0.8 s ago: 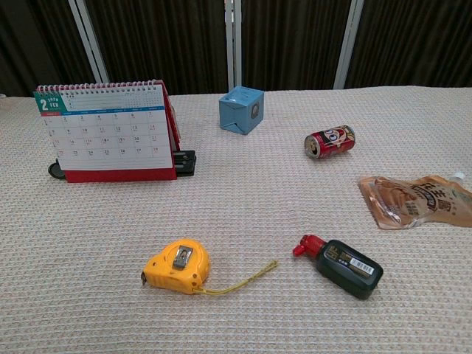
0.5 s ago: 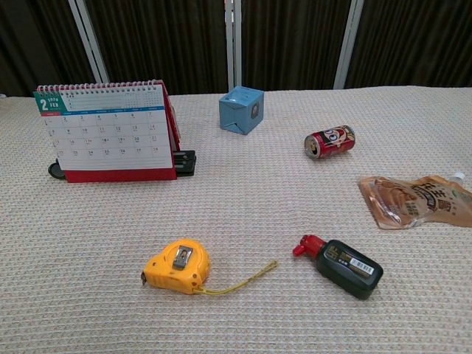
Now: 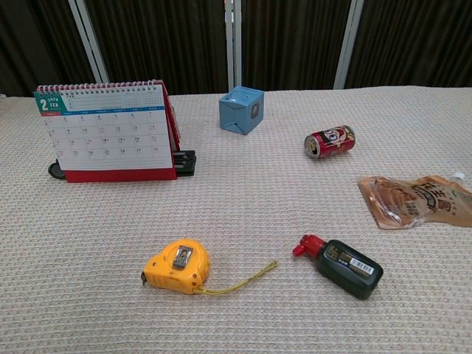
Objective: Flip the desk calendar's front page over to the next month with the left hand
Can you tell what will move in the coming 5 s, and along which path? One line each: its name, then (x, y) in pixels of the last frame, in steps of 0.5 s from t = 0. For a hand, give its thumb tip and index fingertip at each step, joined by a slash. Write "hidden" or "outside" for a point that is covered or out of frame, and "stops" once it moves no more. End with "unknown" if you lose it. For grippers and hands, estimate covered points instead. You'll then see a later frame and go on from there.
left robot hand: outside outside (17, 203)/(38, 153) (42, 204)/(55, 161) (65, 194)/(80, 151) (86, 174)/(103, 134) (89, 103)/(110, 65) (79, 92)/(107, 28) (84, 135)/(116, 66) (60, 132)/(90, 55) (37, 120)/(63, 32)

